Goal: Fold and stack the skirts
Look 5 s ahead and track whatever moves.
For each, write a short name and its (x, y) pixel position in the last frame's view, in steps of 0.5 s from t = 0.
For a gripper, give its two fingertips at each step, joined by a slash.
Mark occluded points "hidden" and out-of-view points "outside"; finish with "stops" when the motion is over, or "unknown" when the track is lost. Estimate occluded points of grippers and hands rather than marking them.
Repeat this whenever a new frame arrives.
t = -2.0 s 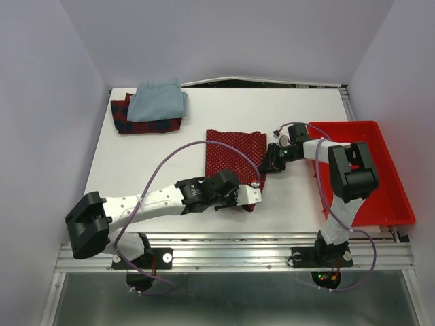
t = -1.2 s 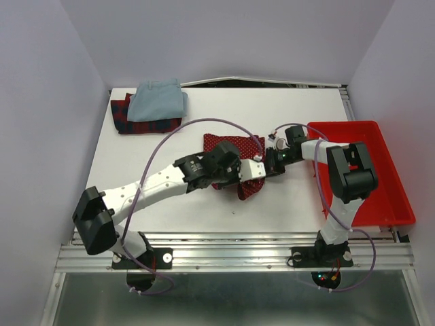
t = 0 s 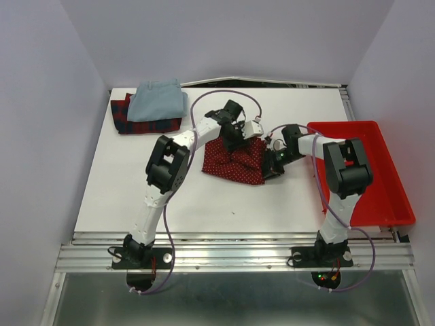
red polka-dot skirt: (235, 160) (235, 160) (235, 160) (235, 160) (235, 160) (234, 157) (230, 154) (226, 154) (225, 154) stops
robot's left gripper: (234, 142)/(236, 151) (229, 125)/(233, 138) (210, 122)/(222, 136) (224, 131)/(233, 137) (225, 139)/(234, 144) (225, 142)/(225, 142) (216, 141)/(216, 141) (210, 142)/(217, 143) (199, 141)/(211, 145) (217, 130)/(224, 133) (209, 141)/(217, 141)
robot's right gripper: (258, 180)/(260, 181) (263, 165)/(269, 165) (258, 148)/(267, 148) (243, 158)/(254, 154) (249, 156)/(254, 154) (252, 144)/(252, 144) (251, 143)/(263, 142) (252, 126)/(254, 126) (240, 144)/(241, 144) stops

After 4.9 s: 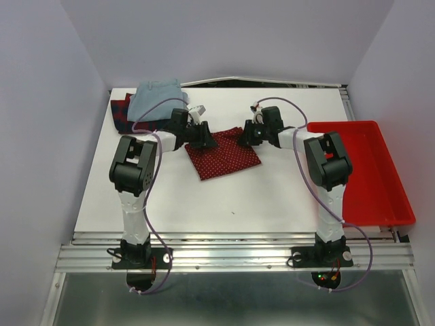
robot's left gripper: (211, 144)/(217, 144) (201, 130)/(212, 133) (206, 145)/(214, 147) (217, 139)/(217, 139) (211, 147)/(212, 148) (187, 130)/(205, 139) (175, 154)/(191, 154) (167, 146)/(184, 145) (163, 152)/(180, 150) (178, 160)/(193, 158) (174, 154)/(189, 152)
robot's right gripper: (238, 143)/(240, 143) (240, 154)/(242, 155) (236, 142)/(238, 142) (237, 145)/(238, 145) (237, 144)/(238, 144) (237, 144)/(238, 144) (240, 137)/(246, 136) (196, 129)/(204, 126) (198, 143)/(204, 141) (199, 145)/(199, 145) (196, 143)/(202, 142)

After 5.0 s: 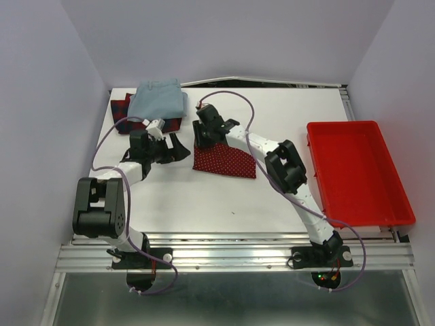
red polka-dot skirt: (224, 155) (224, 155) (224, 154) (218, 153) (219, 152) (221, 151) (221, 147) (220, 139) (211, 125) (202, 108) (188, 97)
robot's left gripper: (174, 154)/(189, 152) (165, 155)/(180, 152) (181, 160)/(195, 159) (195, 160)/(207, 157) (203, 156)/(212, 152) (207, 155)/(215, 150) (209, 155)/(209, 154) (204, 144)/(205, 144) (193, 120)/(194, 121) (192, 97)/(194, 98) (177, 93)/(178, 94)
robot's right gripper: (196, 143)/(202, 142) (195, 143)/(200, 142) (196, 143)/(196, 143) (192, 138)/(192, 138) (194, 136)/(194, 136) (196, 135)/(196, 135) (195, 133)/(200, 133) (223, 105)/(244, 107) (252, 128)/(272, 131) stops

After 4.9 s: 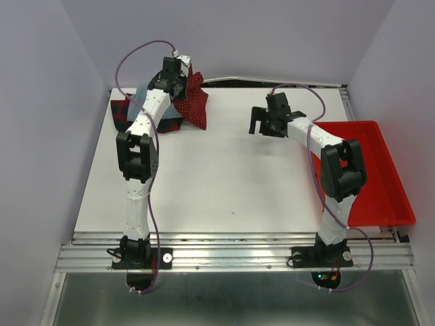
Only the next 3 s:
red polka-dot skirt: (191, 101) (174, 79) (161, 87) (156, 96) stops
robot's left gripper: (180, 95)/(182, 95) (167, 79)/(168, 79) (150, 87)/(152, 86) (145, 104)/(146, 104) (123, 100)/(142, 99) (92, 64)/(117, 66) (157, 99)/(179, 110)
robot's right gripper: (251, 131)/(271, 134) (251, 131)/(270, 134) (250, 133)/(270, 135) (249, 135)/(269, 137) (249, 135)/(269, 137) (255, 124)/(275, 124) (271, 140)/(293, 136)

